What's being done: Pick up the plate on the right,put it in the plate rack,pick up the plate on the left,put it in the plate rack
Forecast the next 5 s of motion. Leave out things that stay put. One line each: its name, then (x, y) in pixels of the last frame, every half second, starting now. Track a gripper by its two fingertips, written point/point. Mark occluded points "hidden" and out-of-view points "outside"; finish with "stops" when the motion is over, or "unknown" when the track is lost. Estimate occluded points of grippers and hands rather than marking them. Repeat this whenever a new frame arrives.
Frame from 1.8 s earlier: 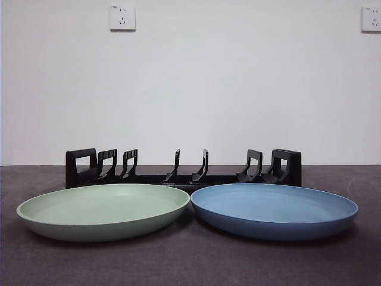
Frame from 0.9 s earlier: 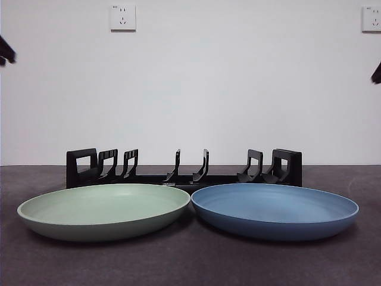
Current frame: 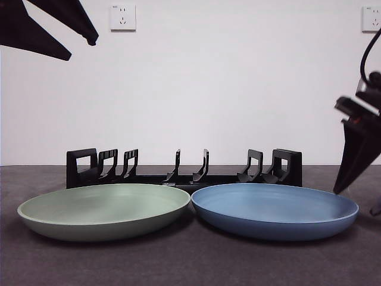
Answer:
blue plate: (274, 212) (282, 207) (270, 178) (230, 122) (222, 127) (198, 127) (178, 85) (153, 44) (132, 59) (130, 80) (120, 92)
left gripper: (95, 42)/(70, 58) (107, 40)/(86, 52) (131, 49)/(117, 64) (168, 70)/(162, 99) (170, 100)/(162, 124) (165, 119)/(158, 137) (184, 74)/(180, 86) (168, 18)/(164, 22) (136, 17)/(132, 19) (133, 35)/(128, 37) (127, 49)/(122, 51)
right gripper: (336, 192)/(371, 213) (348, 207)/(365, 217) (339, 189)/(346, 193) (301, 131)/(310, 136) (290, 133)/(300, 137) (271, 98)/(286, 110) outside outside outside outside outside

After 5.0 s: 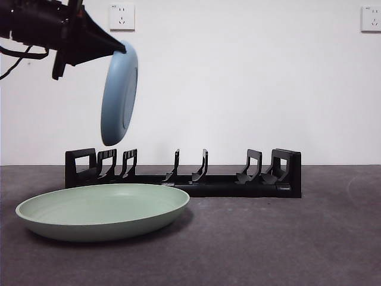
blue plate: (119, 93) (120, 99) (124, 102) (122, 122) (121, 133) stops
green plate: (104, 212) (104, 212) (104, 212) (104, 212) (104, 212) (104, 212) (104, 212) (104, 212) (112, 186) (143, 119) (177, 79)
left gripper: (126, 50)/(121, 52) (129, 60)/(123, 61) (131, 60)/(125, 62) (127, 77)/(121, 80) (130, 75)/(116, 91) (115, 28)/(95, 45) (82, 29)/(69, 38) (78, 40)/(69, 46) (99, 31)/(86, 44) (143, 39)/(118, 60) (157, 69)/(138, 115)
right gripper: outside outside outside outside outside (224, 75)/(262, 108) (194, 141)/(230, 162) (174, 193)/(201, 206) (188, 182)/(202, 189) (223, 124)/(230, 127) (252, 78)/(262, 83)

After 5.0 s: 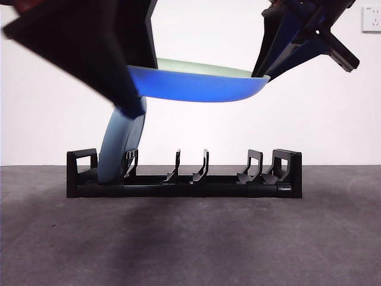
green plate: (176, 79) (184, 82) (189, 95) (218, 26) (206, 60) (195, 86) (191, 100) (192, 121) (195, 137) (201, 139) (201, 139)
left gripper: (157, 69)/(138, 116) (163, 69)/(158, 97) (165, 74)/(161, 100) (229, 2)/(225, 2) (214, 28)/(208, 30) (201, 52)/(194, 55) (201, 70)/(193, 72) (203, 85)/(196, 88) (212, 83)/(199, 89) (226, 71)/(207, 82) outside
right gripper: (252, 78)/(262, 82) (263, 80)/(271, 89) (255, 17)/(284, 48) outside outside outside outside outside outside outside outside

